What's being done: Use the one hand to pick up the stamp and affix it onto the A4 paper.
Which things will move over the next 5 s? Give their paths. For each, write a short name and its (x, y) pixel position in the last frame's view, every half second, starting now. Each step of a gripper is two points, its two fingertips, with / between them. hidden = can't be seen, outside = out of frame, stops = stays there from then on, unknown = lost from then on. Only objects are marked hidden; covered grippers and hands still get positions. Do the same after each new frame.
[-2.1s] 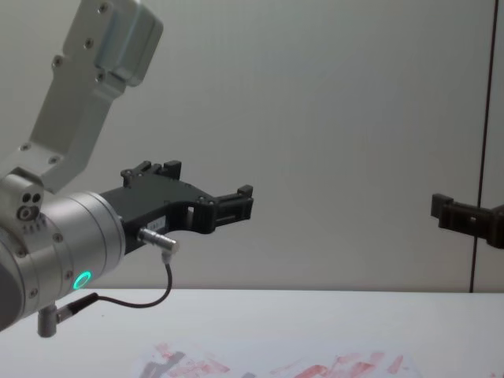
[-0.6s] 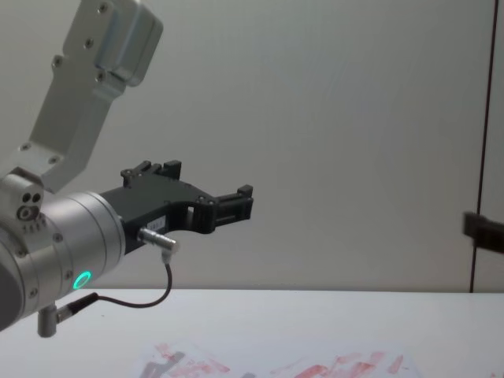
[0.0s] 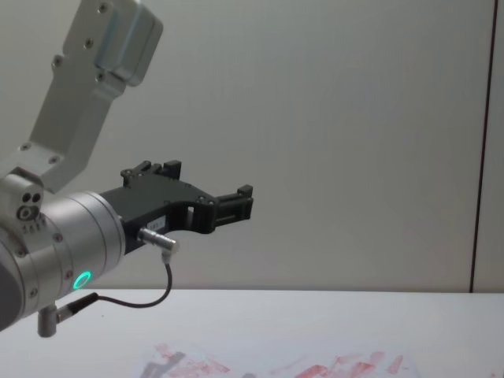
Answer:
wooden stamp: hidden hidden hidden hidden hidden hidden hidden hidden (502, 376) (502, 360) (460, 338)
right gripper: outside outside outside outside outside outside outside outside outside (494, 354)/(502, 343) (451, 344)/(465, 333)

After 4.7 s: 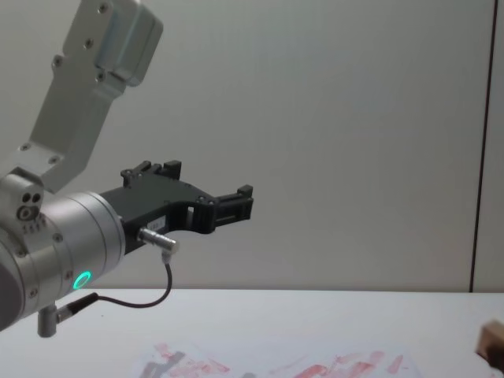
wooden stamp: (501, 348) (432, 331) (369, 327) (333, 370) (325, 376) (320, 362) (324, 289) (413, 267) (488, 306) hidden hidden
right gripper: (494, 354)/(502, 343) (423, 337)/(439, 326) (359, 333)/(378, 323) (323, 374)/(343, 367) (317, 376)/(337, 376) (312, 364)/(332, 360) (313, 292)/(333, 283) (402, 269)/(422, 261) (480, 307)/(500, 298) outside outside

